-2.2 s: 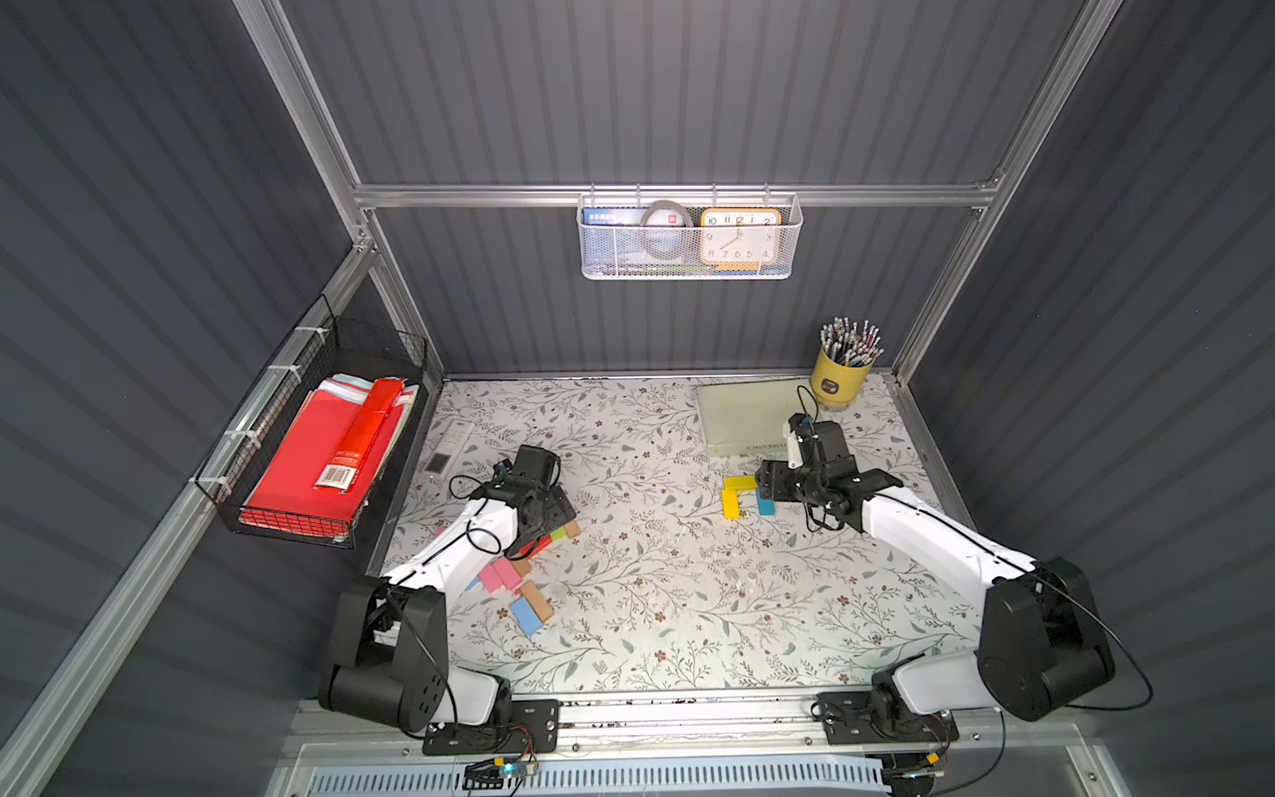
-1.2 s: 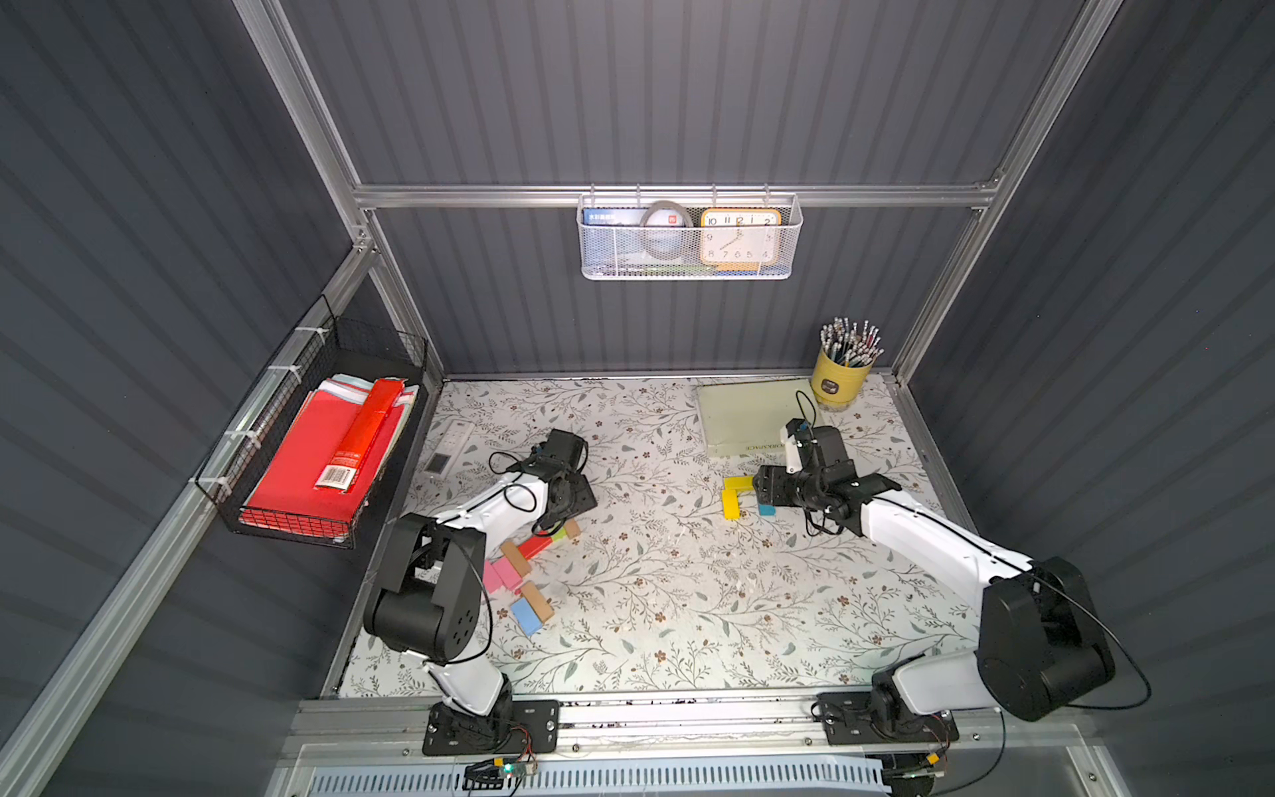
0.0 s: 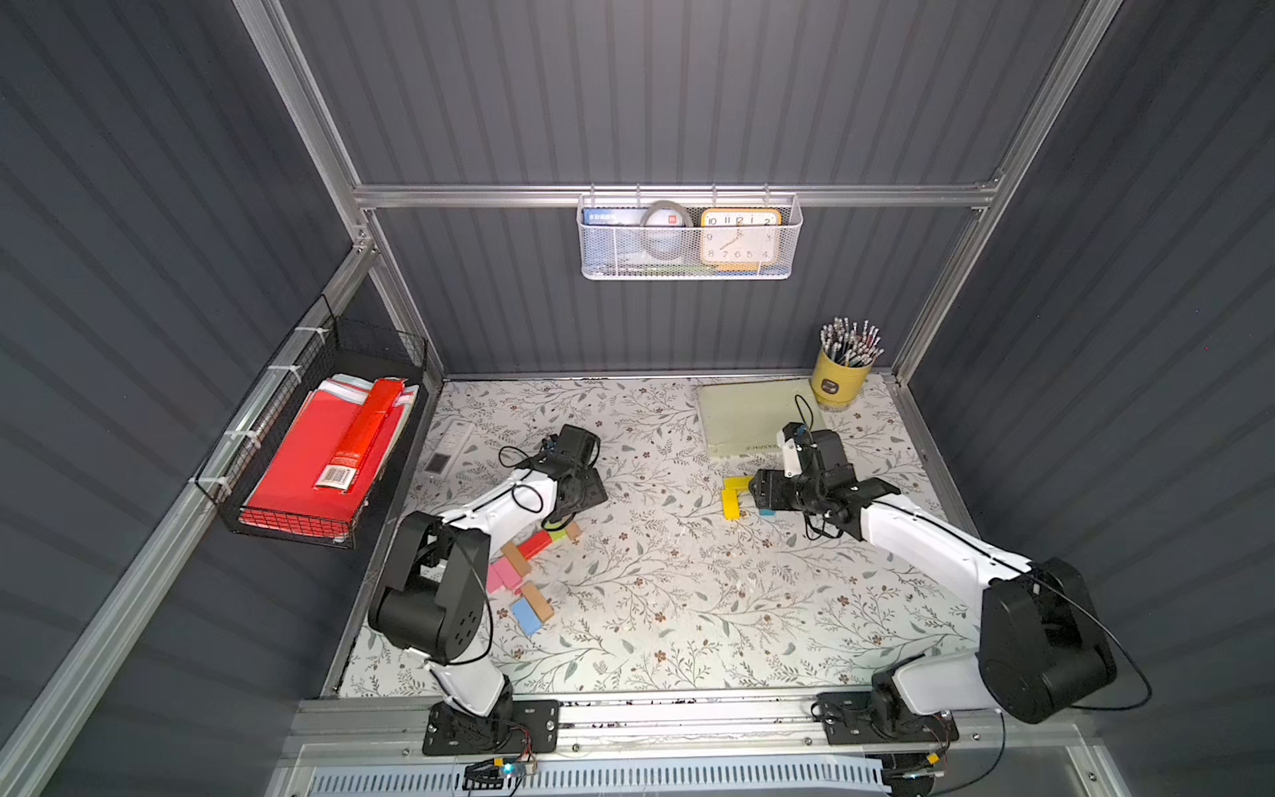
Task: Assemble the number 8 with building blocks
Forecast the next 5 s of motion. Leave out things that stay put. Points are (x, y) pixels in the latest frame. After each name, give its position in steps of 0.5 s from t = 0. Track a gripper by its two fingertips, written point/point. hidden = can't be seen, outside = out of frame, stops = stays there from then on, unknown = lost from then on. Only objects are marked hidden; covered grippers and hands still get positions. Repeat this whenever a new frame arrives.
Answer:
tan wooden block: (568, 522) (568, 522) (568, 522) (568, 522) (571, 521) (580, 518) (626, 509) (712, 509) (729, 537) (740, 546) (745, 548)
robot's left gripper: (565, 503)/(595, 489) (498, 485)/(539, 459) (465, 490)/(506, 461) (466, 494)/(507, 465) (467, 494)/(508, 466) (468, 499)/(509, 470) (473, 494)/(514, 466) (478, 493)/(519, 467) stops
robot's right gripper: (749, 486)/(781, 487) (621, 513)/(652, 499) (566, 533)/(593, 517) (565, 538)/(585, 525) (568, 532)/(580, 524) (565, 530)/(575, 522) (614, 509)/(625, 502) (735, 545)/(746, 541) (728, 553)/(739, 546) (747, 560)/(755, 551) (754, 564)/(782, 533)

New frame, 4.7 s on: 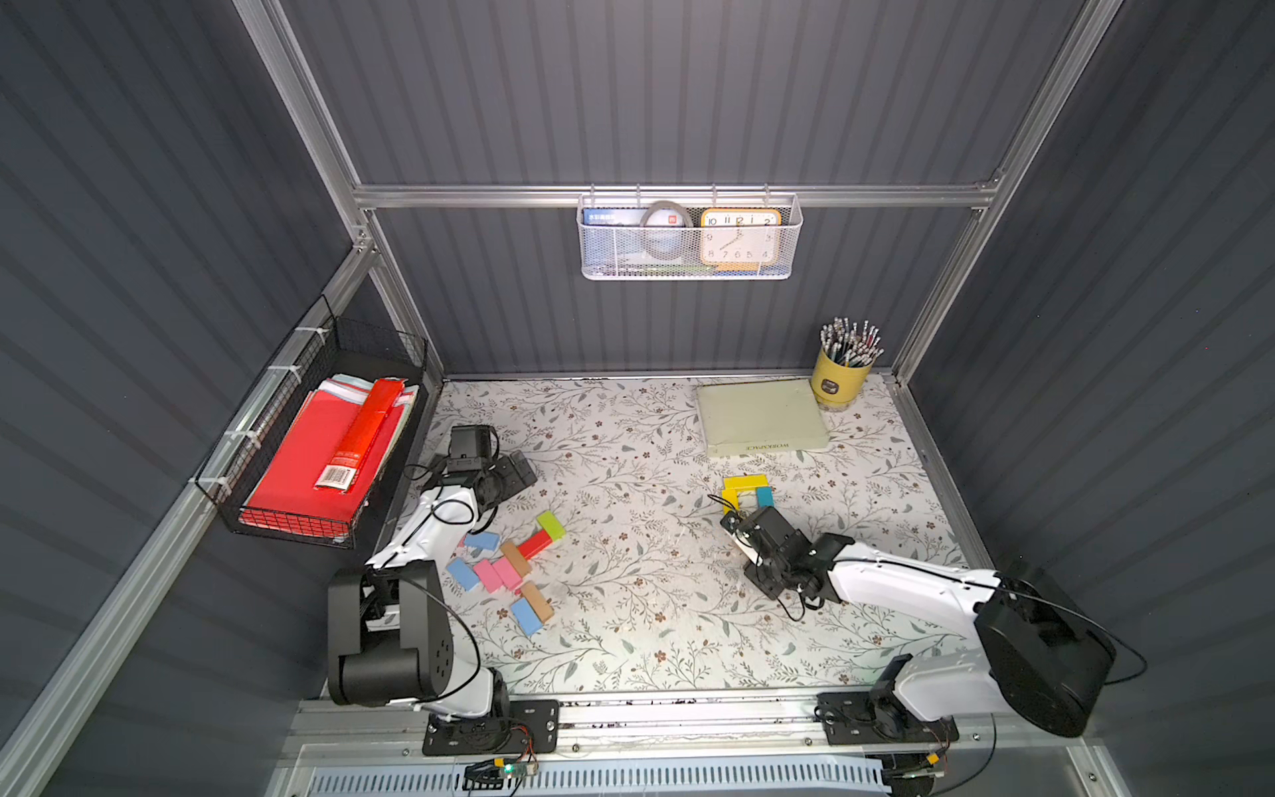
tan wooden block: (745, 550) (746, 547) (749, 545) (752, 541) (753, 538) hidden hidden hidden hidden hidden (751, 522)
robot's right gripper: (756, 568)/(771, 550) (751, 561)/(780, 531) (762, 559)/(789, 528) (767, 546)/(794, 516) (739, 517)/(783, 503) (734, 549)/(783, 543) (733, 544)/(778, 540) (737, 538)/(775, 536) (733, 525)/(769, 521) stops

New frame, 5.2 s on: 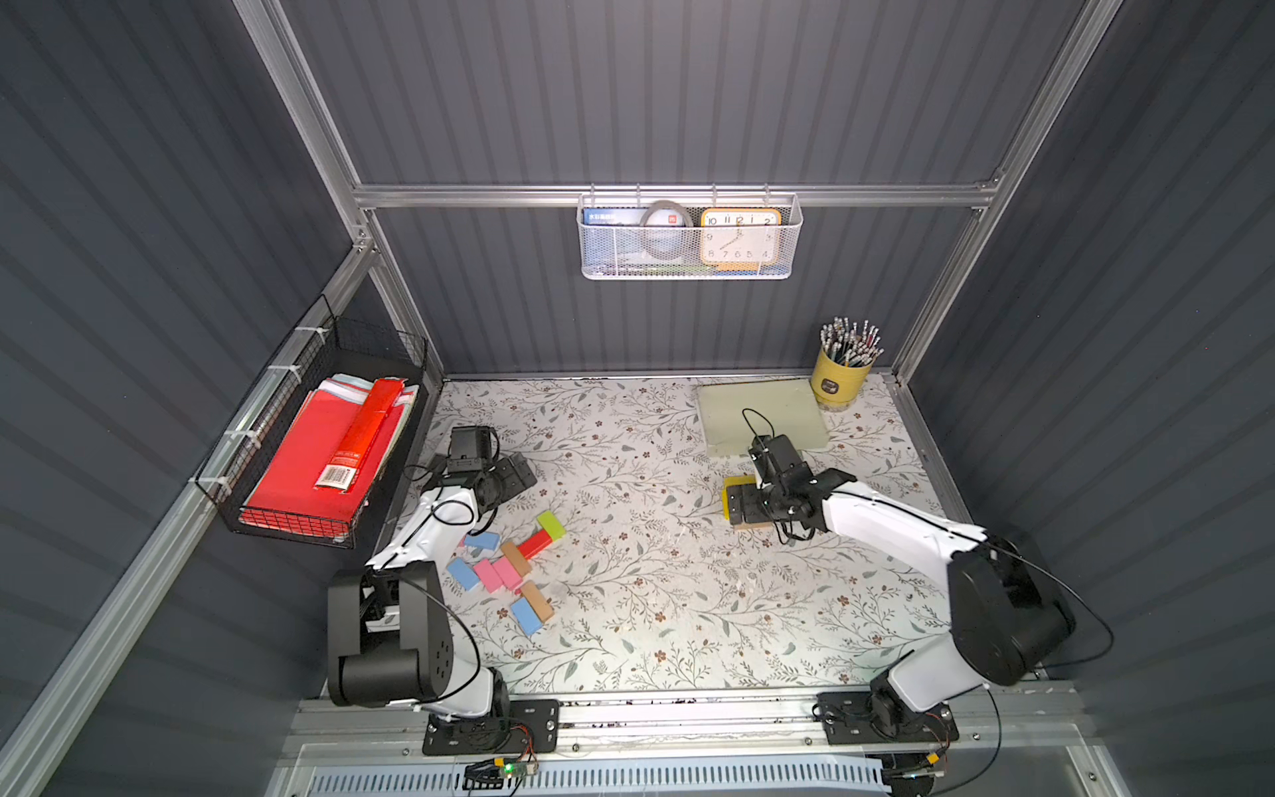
lime green block: (552, 526) (552, 526) (552, 526) (552, 526) (552, 526) (552, 526) (558, 514) (683, 504) (728, 552) stops
robot's left gripper: (483, 496)/(524, 470) (476, 512)/(516, 482) (516, 504)/(550, 481) (529, 516)/(559, 494) (533, 525)/(556, 508) (540, 513)/(552, 505) (547, 498)/(557, 492) (675, 484)/(687, 480) (720, 536)/(732, 533) (726, 534)/(746, 530) (717, 527)/(753, 518)
robot's right gripper: (730, 505)/(776, 501) (728, 489)/(774, 484) (727, 504)/(771, 497) (727, 505)/(771, 498) (728, 508)/(772, 501) (728, 509)/(772, 503) (730, 508)/(774, 502) (772, 484)/(820, 490) (786, 486)/(833, 496) stops

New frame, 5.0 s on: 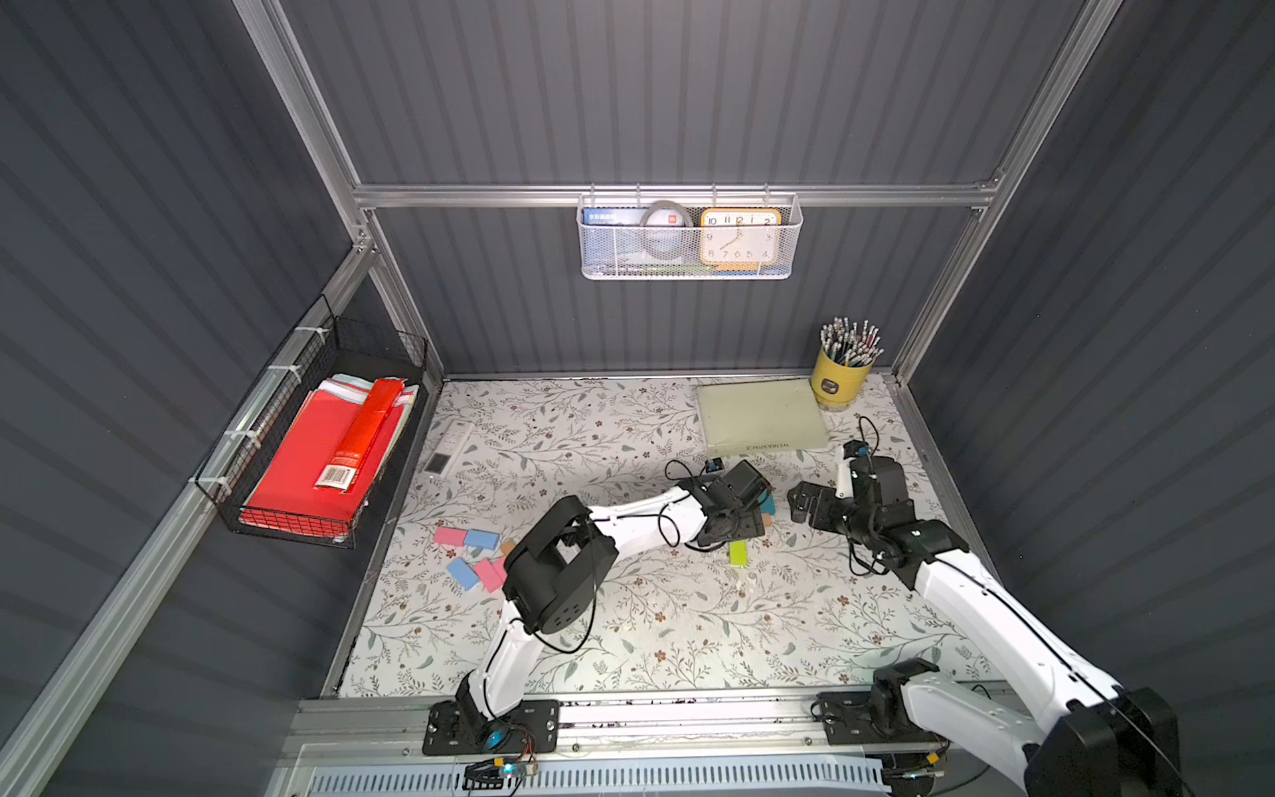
robot's left gripper: (717, 527)/(753, 518) (607, 448)/(650, 426) (548, 461)/(592, 442) (541, 461)/(586, 446) (539, 462)/(585, 447) (538, 462)/(584, 447) (533, 470)/(578, 452) (507, 498)/(549, 470) (470, 539)/(502, 504) (476, 544)/(500, 512) (477, 549)/(497, 520)
robot's right gripper: (790, 495)/(836, 505) (750, 533)/(791, 538) (722, 545)/(756, 546) (724, 549)/(746, 549) (727, 546)/(744, 546) (727, 542)/(745, 542) (721, 529)/(757, 529) (713, 505)/(749, 502) (713, 515)/(748, 511) (721, 520)/(756, 514) (726, 520)/(761, 515)

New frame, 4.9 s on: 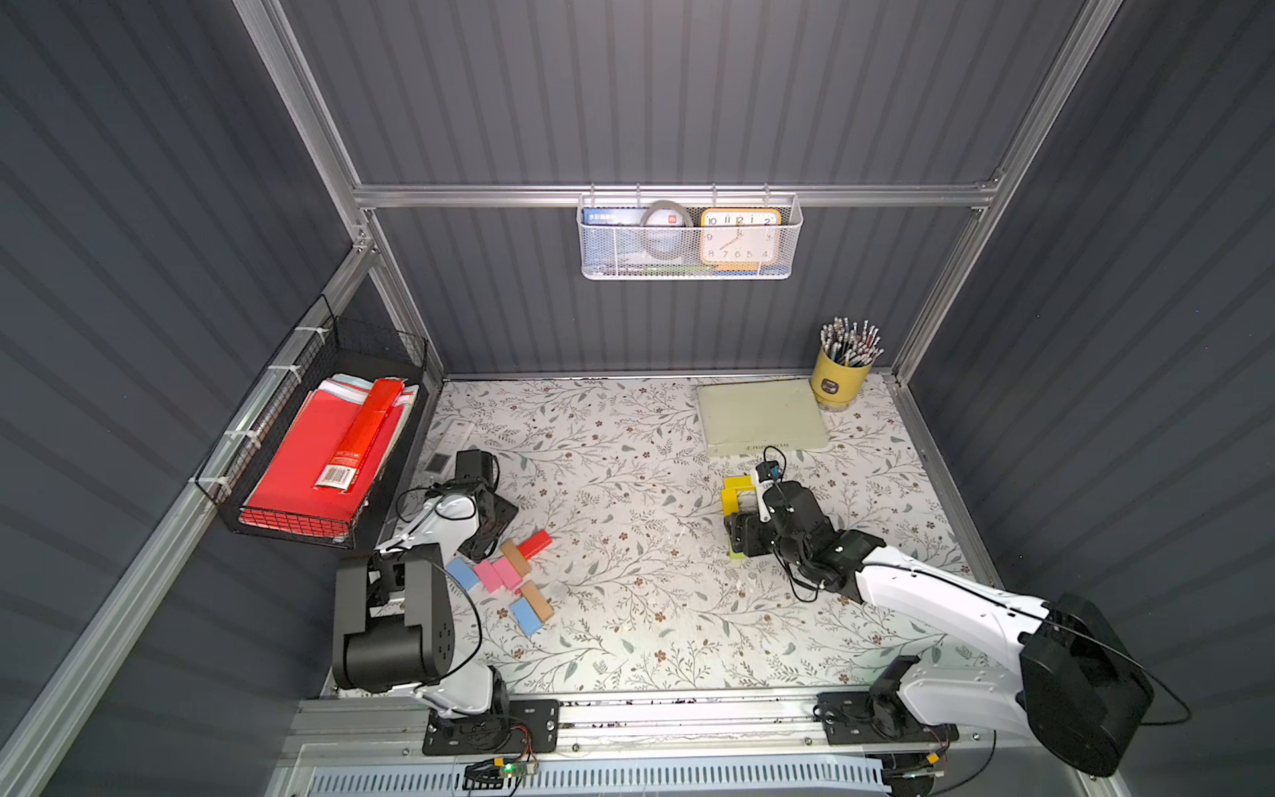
robot's left gripper: (478, 545)/(499, 515) (475, 549)/(491, 525) (479, 533)/(487, 522) (582, 443)/(592, 434) (759, 480)/(773, 476) (780, 527)/(794, 524) (775, 540)/(790, 536) (766, 540)/(794, 535) (674, 455)/(720, 434) (574, 423)/(622, 409) (564, 440)/(612, 431)
robot's right gripper: (726, 520)/(761, 515) (726, 522)/(761, 517) (739, 513)/(774, 510) (784, 493)/(821, 499) (816, 488)/(854, 501) (828, 488)/(867, 503) (831, 493)/(871, 509) (833, 493)/(872, 509) (806, 508)/(844, 523) (772, 534)/(809, 540) (770, 542)/(804, 545)

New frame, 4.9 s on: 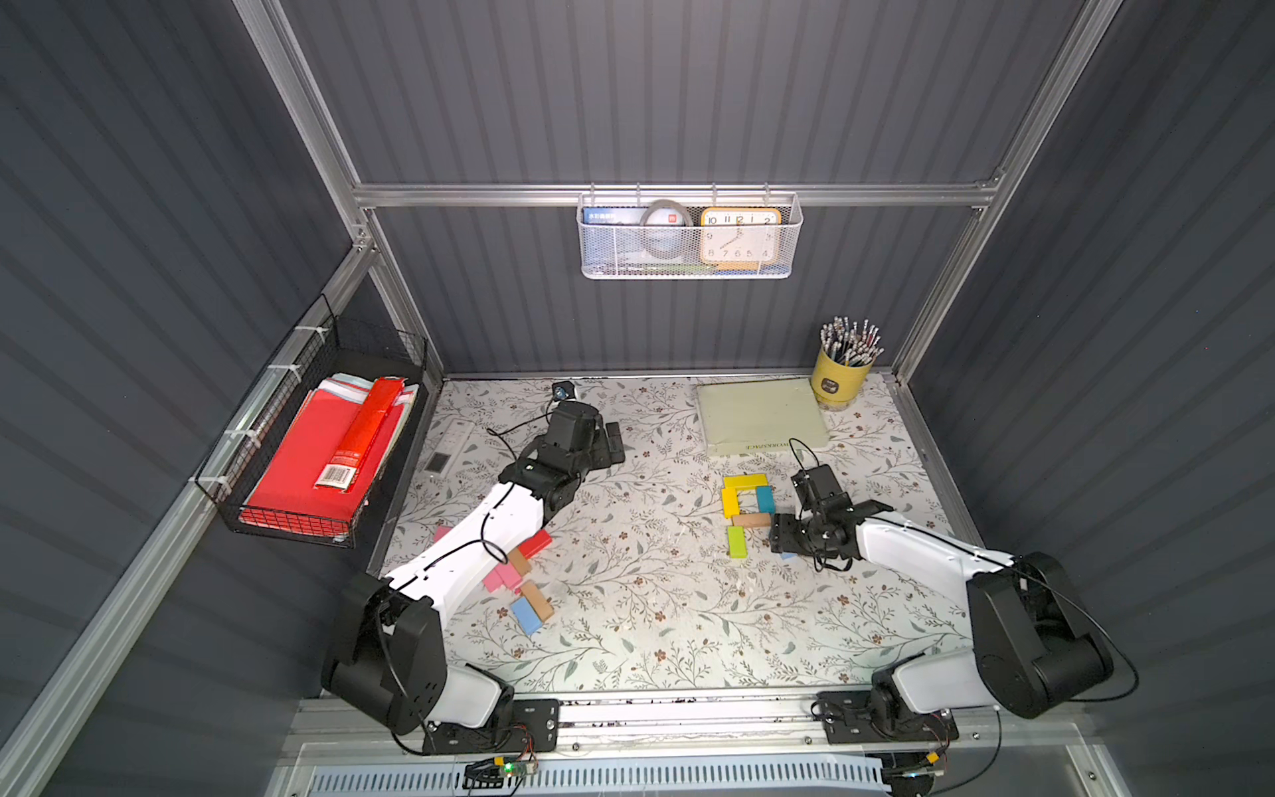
robot's left gripper: (564, 439)/(613, 430) (564, 436)/(612, 427) (564, 436)/(612, 427) (564, 436)/(612, 427) (564, 436)/(612, 427) (564, 436)/(612, 427) (560, 436)/(610, 427) (538, 463)/(586, 445) (488, 537)/(524, 507) (510, 544)/(539, 517) (539, 538)/(557, 502)
robot's right gripper: (771, 539)/(805, 542) (772, 545)/(803, 547) (775, 546)/(802, 546) (769, 546)/(786, 545) (770, 546)/(785, 545) (769, 544)/(784, 543) (760, 534)/(793, 534) (759, 486)/(795, 486) (751, 492)/(786, 491) stops

